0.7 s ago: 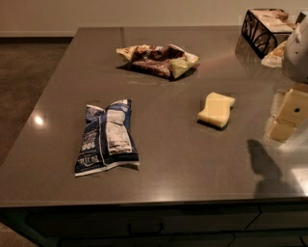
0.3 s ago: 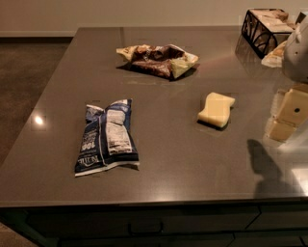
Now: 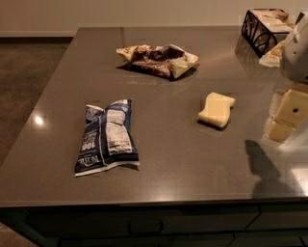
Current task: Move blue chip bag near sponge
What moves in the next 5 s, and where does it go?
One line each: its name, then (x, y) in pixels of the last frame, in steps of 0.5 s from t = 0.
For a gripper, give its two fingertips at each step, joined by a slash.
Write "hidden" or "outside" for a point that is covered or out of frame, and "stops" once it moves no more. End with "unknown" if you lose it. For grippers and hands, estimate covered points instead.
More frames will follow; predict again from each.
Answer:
blue chip bag: (107, 137) (107, 137) (107, 137) (107, 137) (107, 137) (107, 137) (107, 137) (106, 137) (101, 134) (108, 129) (127, 109)
robot gripper: (261, 63)/(269, 144) (232, 67)/(249, 148) (207, 72)/(231, 152) (179, 77)/(208, 154) (146, 82)/(180, 151) (121, 85)/(158, 147) (104, 91)/(146, 146) (94, 99)/(134, 145) (96, 111)/(119, 140) (109, 111)/(118, 121) (129, 91)/(134, 100)

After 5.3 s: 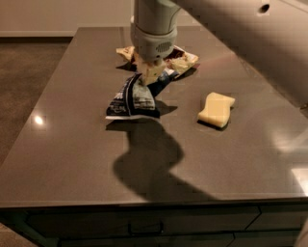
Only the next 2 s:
blue chip bag: (140, 95) (162, 85) (182, 82) (191, 88) (193, 90)
robot gripper: (143, 78)/(148, 85) (164, 69)/(169, 76) (185, 67)/(188, 74) (195, 70)/(197, 78) (198, 73)/(200, 81)

